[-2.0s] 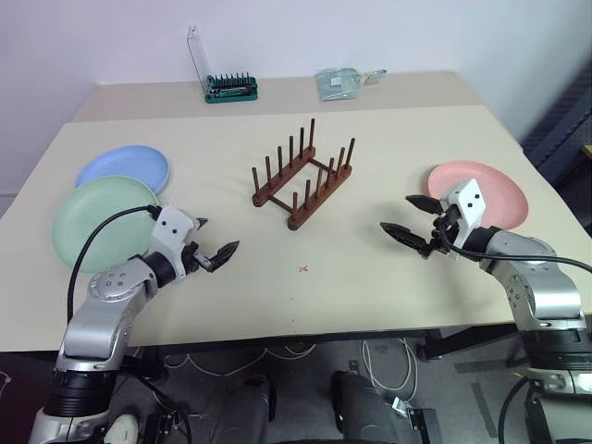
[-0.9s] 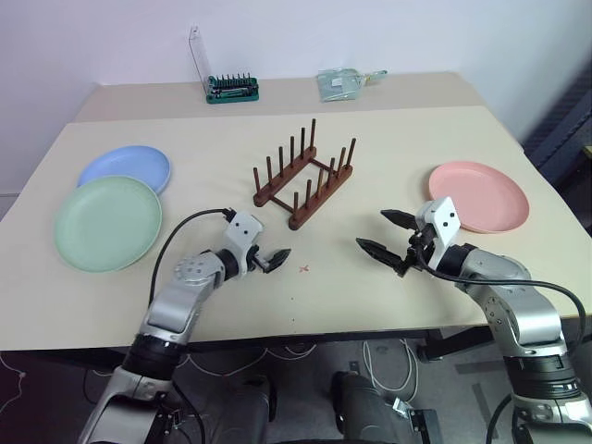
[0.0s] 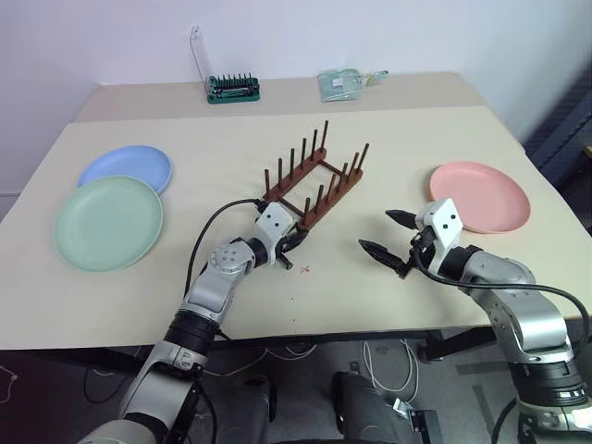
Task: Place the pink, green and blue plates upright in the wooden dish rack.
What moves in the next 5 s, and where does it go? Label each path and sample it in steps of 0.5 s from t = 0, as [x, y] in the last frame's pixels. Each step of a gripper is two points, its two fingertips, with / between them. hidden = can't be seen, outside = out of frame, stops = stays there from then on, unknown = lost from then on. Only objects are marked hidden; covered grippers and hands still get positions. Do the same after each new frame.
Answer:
wooden dish rack: [314, 180] [347, 224] [344, 220] [344, 214] [340, 198] stops
pink plate: [478, 196] [478, 196] [478, 196] [478, 196] [478, 196] [478, 196] [478, 196] [484, 173] [405, 75] [401, 117] [395, 154]
left gripper: [296, 222]/[308, 231] [303, 253]/[309, 268] [286, 247]/[293, 267] [299, 246]/[306, 258] [297, 229]/[304, 235] [293, 228]/[301, 234] [334, 245]/[336, 249] stops
right gripper: [385, 212]/[358, 241] [403, 241]/[378, 270] [405, 241]/[384, 268] [395, 237]/[383, 250] [388, 223]/[383, 227] [401, 216]/[396, 220] [462, 220]/[457, 228] [462, 201]/[458, 207] [407, 98]/[402, 103] [403, 121]/[398, 125] [397, 139]/[392, 142]

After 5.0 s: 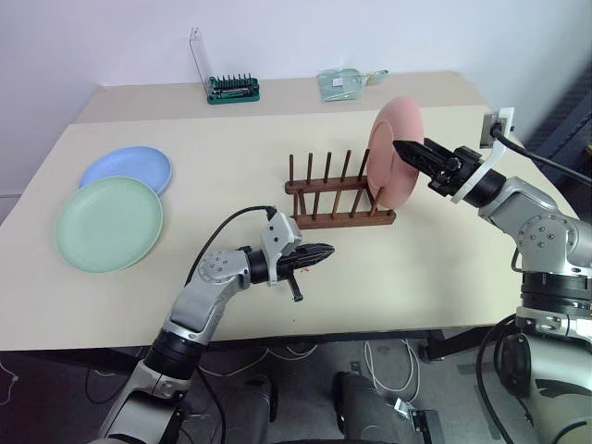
pink plate: [395, 154] [408, 161] stops
green plate: [106, 224] [106, 224] [106, 224] [106, 224] [138, 196] [197, 143] [263, 115] [293, 115] [305, 102] [334, 73] [351, 121]
left gripper: [333, 246]/[335, 250] [283, 187]/[300, 205] [80, 187]/[116, 184] [61, 251]/[88, 231] [99, 229]/[105, 219] [144, 158]/[151, 150] [203, 114]/[208, 109] [226, 105]/[236, 97] [199, 91]/[228, 78] [180, 161]/[215, 173] [261, 216]/[284, 238]
right gripper: [397, 139]/[392, 142] [379, 112]/[361, 145] [315, 161]/[302, 196] [295, 179]/[285, 213] [295, 172]/[286, 209] [293, 145]/[282, 192] [289, 132]/[280, 180] [288, 151]/[287, 178] [297, 149]/[298, 156] [324, 101]/[317, 105] [349, 107]/[344, 110]

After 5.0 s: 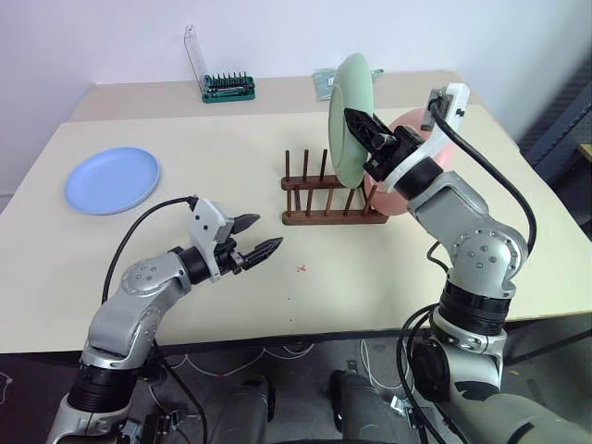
green plate: [351, 121] [350, 151] [348, 160] stops
blue plate: [112, 180] [112, 180] [112, 180] [112, 180] [132, 168] [156, 152] [219, 110] [280, 81] [274, 80] [265, 82] [271, 61]
left gripper: [261, 216]/[284, 238] [266, 215]/[289, 237] [238, 188]/[274, 208] [87, 209]/[100, 191] [99, 195]/[106, 185] [111, 179]/[116, 172] [162, 131]/[168, 125] [216, 97]/[221, 92] [194, 89]/[219, 80] [23, 26]/[57, 0] [170, 186]/[206, 195]
right gripper: [349, 107]/[344, 110] [350, 120]/[344, 123] [387, 69]/[351, 83] [281, 102]/[264, 151] [272, 139]/[261, 184] [271, 169]/[266, 210] [267, 151]/[264, 197] [263, 129]/[265, 179] [268, 142]/[272, 151] [262, 144]/[265, 153] [265, 90]/[259, 95]

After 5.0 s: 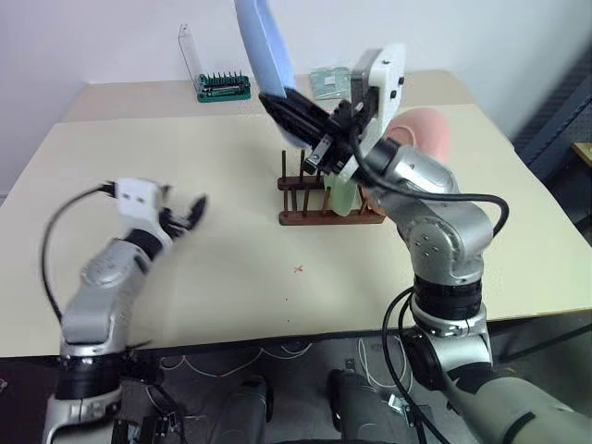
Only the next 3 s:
pink plate: [411, 163] [411, 163] [411, 163] [411, 163] [411, 163] [411, 163] [395, 160]
blue plate: [271, 61] [276, 107] [285, 138] [294, 162] [302, 161] stops
left gripper: [170, 186]/[206, 195] [208, 206]/[239, 221] [221, 216]/[251, 232] [234, 223]/[262, 241] [246, 224]/[273, 245] [287, 234]/[308, 263] [284, 241]/[306, 268]
right gripper: [265, 90]/[259, 95] [268, 102]/[261, 106] [275, 103]/[267, 107] [282, 102]/[272, 104] [441, 74]/[413, 89] [448, 164]/[444, 171] [449, 166]/[444, 173]

